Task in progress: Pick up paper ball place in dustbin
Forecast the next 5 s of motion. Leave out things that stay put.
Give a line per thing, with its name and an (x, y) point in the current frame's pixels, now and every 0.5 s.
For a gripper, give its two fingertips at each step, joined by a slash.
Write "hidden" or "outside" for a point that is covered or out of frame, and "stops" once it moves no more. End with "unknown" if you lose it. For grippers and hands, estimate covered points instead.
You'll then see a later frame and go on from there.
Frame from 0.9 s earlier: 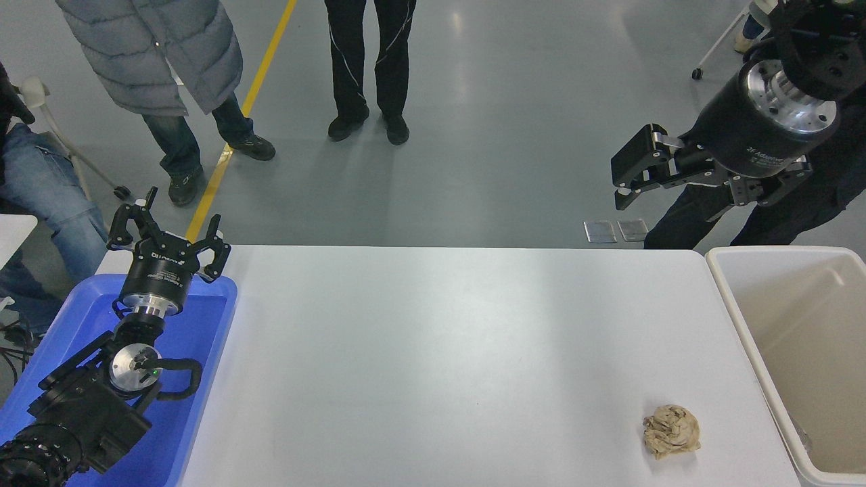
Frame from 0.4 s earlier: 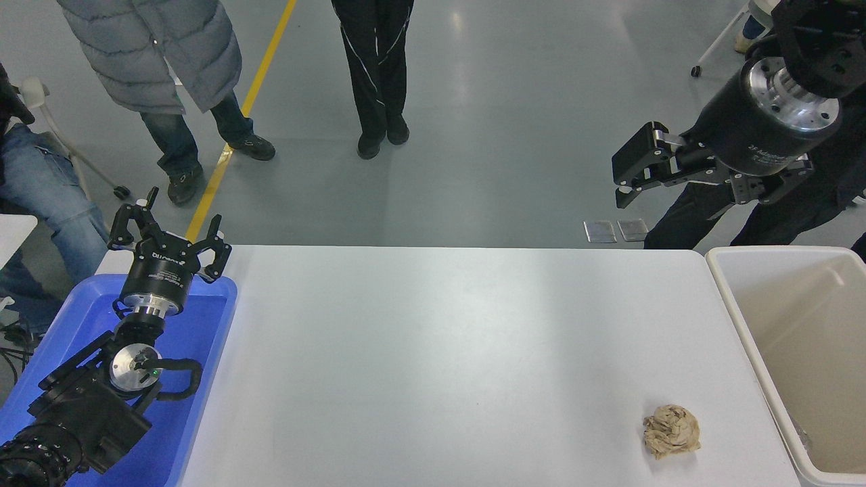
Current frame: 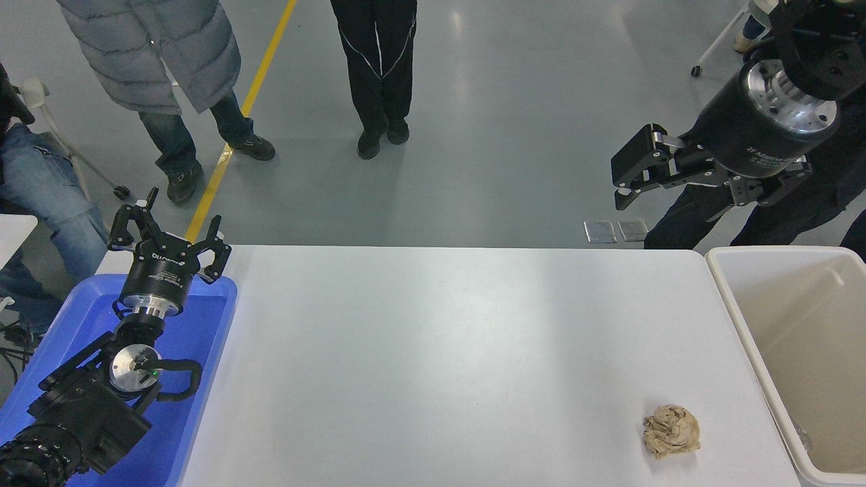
robot's right gripper: (623, 200)/(704, 210) (620, 200)/(701, 211) (629, 227)/(707, 242) (647, 336)/(718, 354) (663, 396)/(731, 405) (647, 412)/(710, 421) (657, 416)/(718, 425) (654, 418)/(714, 429) (656, 425)/(684, 432) (668, 433)/(668, 433) (674, 423)/(674, 423)

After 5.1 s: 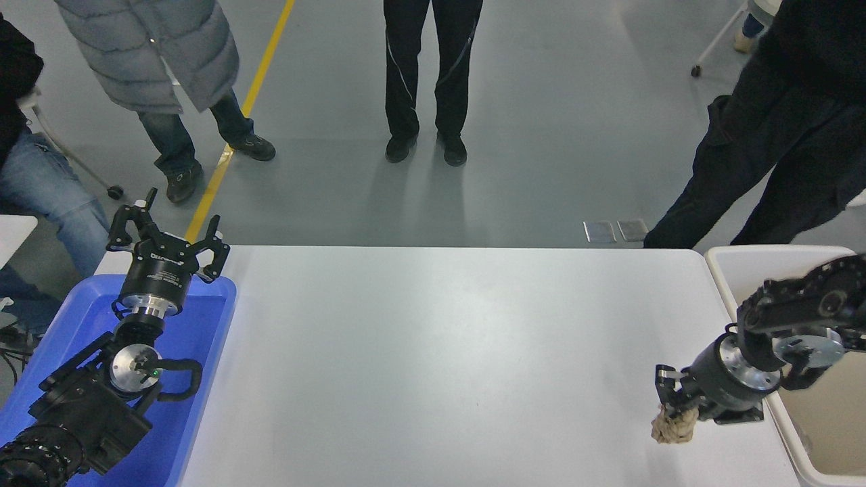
crumpled brown paper ball: (675, 421) (683, 275) (710, 166) (794, 187) (854, 225) hidden (863, 338) (860, 339) hidden hidden hidden
robot's right gripper: (676, 417)/(676, 417) (676, 284)/(676, 284) (703, 158)/(703, 158) (770, 163)/(770, 163) outside outside outside (862, 316)/outside outside (850, 312)/outside (768, 314)/(840, 351)

